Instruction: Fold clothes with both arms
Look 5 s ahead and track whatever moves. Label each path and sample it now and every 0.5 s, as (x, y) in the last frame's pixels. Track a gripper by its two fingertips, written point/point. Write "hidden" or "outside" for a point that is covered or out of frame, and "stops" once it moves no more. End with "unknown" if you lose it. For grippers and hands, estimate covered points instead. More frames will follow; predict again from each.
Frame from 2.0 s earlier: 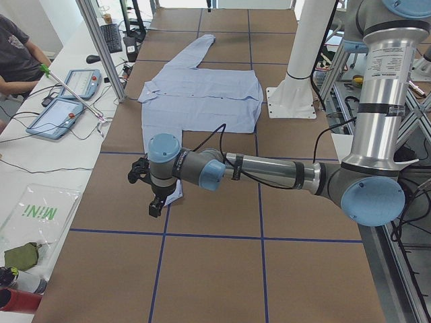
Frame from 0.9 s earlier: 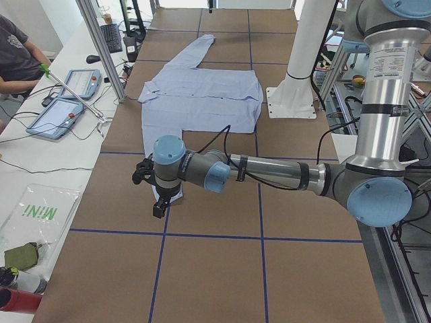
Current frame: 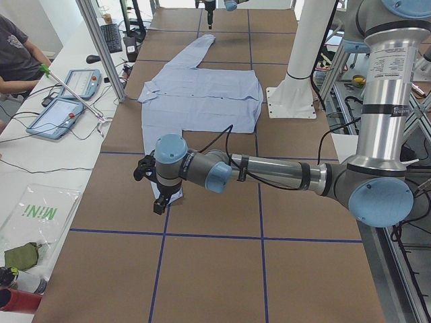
robot's right gripper: (211, 30)/(212, 24) (211, 35)/(214, 30) (211, 36)/(215, 32) (212, 37)/(215, 33) (213, 38)/(215, 35) (214, 37)/(214, 36) (208, 35)/(208, 35) (192, 45)/(192, 45) (177, 63)/(177, 63) (174, 84)/(174, 84) (176, 91)/(176, 91)

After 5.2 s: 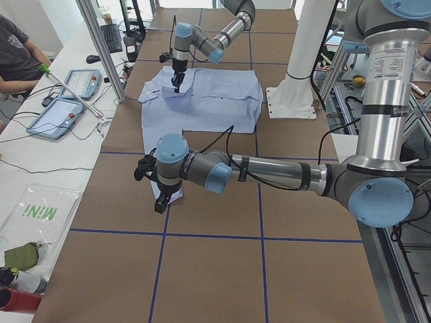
robot's left gripper: (162, 209)/(174, 189) (163, 209)/(174, 189) (162, 207)/(173, 186) (164, 200)/(170, 180) (172, 205)/(174, 186) (178, 202)/(178, 187) (177, 200)/(177, 189) (178, 196)/(178, 194) (171, 170)/(171, 170) (166, 115)/(166, 115) (180, 72)/(180, 72)
robot's right gripper: (177, 92)/(177, 92) (177, 94)/(177, 94) (178, 99)/(182, 96) (180, 89)/(187, 85) (182, 74)/(188, 71) (182, 71)/(189, 68) (183, 71)/(189, 68) (183, 71)/(189, 68) (182, 66)/(189, 63) (183, 49)/(188, 45) (185, 43)/(189, 39)

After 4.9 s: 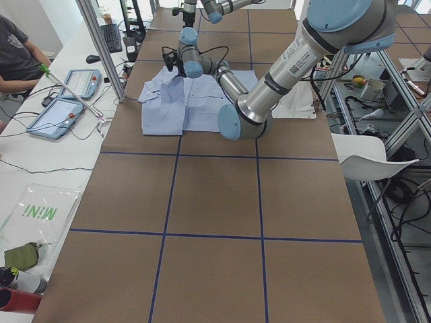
robot's left gripper: (179, 80)/(179, 80) (186, 62)/(186, 62) (192, 63)/(188, 54) (202, 69)/(197, 54) (209, 83)/(206, 67) (209, 88)/(207, 73) (209, 90)/(207, 74) (209, 90)/(207, 74) (209, 91)/(207, 75) (220, 104)/(216, 89) (242, 119)/(237, 106)
robot's right gripper: (185, 43)/(189, 39) (185, 43)/(189, 39) (189, 42)/(193, 38) (203, 48)/(207, 44) (230, 61)/(236, 58) (245, 69)/(252, 65) (249, 72)/(256, 67) (251, 73)/(256, 69) (252, 72)/(253, 71) stops

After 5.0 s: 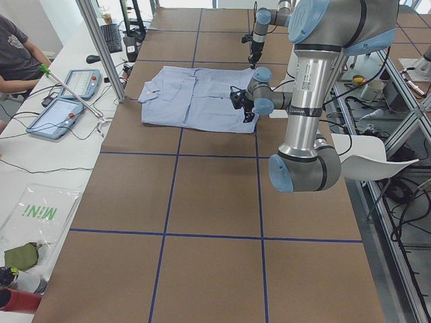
robot's left gripper: (243, 120)/(238, 107) (249, 132)/(244, 121) (251, 133)/(247, 124) (251, 133)/(248, 126) (251, 134)/(248, 127) (250, 134)/(248, 129) (249, 131)/(249, 130) (250, 127)/(250, 127) (255, 118)/(255, 118) (258, 107)/(258, 107) (252, 99)/(252, 99)
robot's right gripper: (252, 69)/(252, 69) (252, 68)/(252, 68) (252, 69)/(252, 69) (252, 69)/(252, 69) (252, 69)/(252, 68) (252, 68)/(252, 68) (252, 68)/(252, 68) (252, 67)/(252, 67) (254, 61)/(254, 61) (255, 57)/(255, 57) (248, 51)/(248, 50)

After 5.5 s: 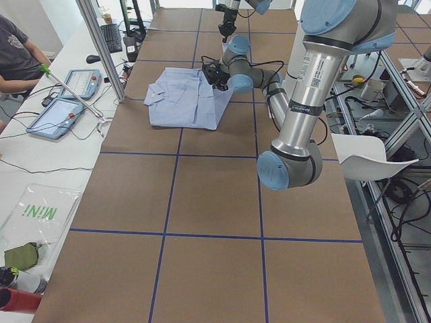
light blue long-sleeved shirt: (193, 94) (188, 94) (183, 94) (181, 94) stops
robot's left gripper: (218, 88)/(218, 88) (189, 92)/(189, 92) (175, 96)/(175, 96) (158, 106)/(158, 106) (147, 113)/(147, 113) (146, 119)/(146, 118) (147, 120)/(145, 113) (148, 118)/(145, 106) stops
robot's right gripper: (227, 43)/(227, 43) (205, 39)/(205, 39) (190, 40)/(190, 40) (180, 49)/(180, 49) (174, 57)/(174, 56) (172, 59)/(173, 59) (171, 60)/(172, 60) (171, 60)/(171, 60) (171, 60)/(171, 60) (169, 58)/(175, 56) (186, 55)/(195, 52)

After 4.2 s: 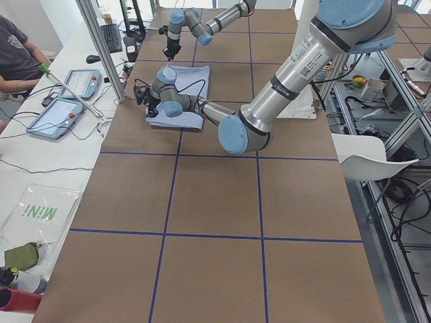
light blue long-sleeved shirt: (179, 96) (179, 96) (179, 96) (179, 96) (179, 96) (179, 96) (179, 96) (202, 88) (221, 82) (227, 82) (233, 83)
robot's left gripper: (148, 116)/(145, 105) (149, 116)/(146, 104) (150, 116)/(147, 104) (151, 117)/(148, 105) (151, 118)/(149, 106) (152, 120)/(149, 108) (152, 122)/(149, 110) (155, 120)/(152, 107) (175, 113)/(171, 101) (205, 111)/(201, 98) (223, 114)/(218, 103)
robot's right gripper: (171, 60)/(171, 60) (172, 56)/(181, 53) (192, 57)/(202, 54) (203, 65)/(213, 62) (204, 69)/(213, 66) (204, 70)/(211, 68) (206, 67)/(206, 67) (224, 59)/(225, 59) (266, 58)/(266, 57) (264, 56)/(270, 52) (222, 51)/(232, 48)

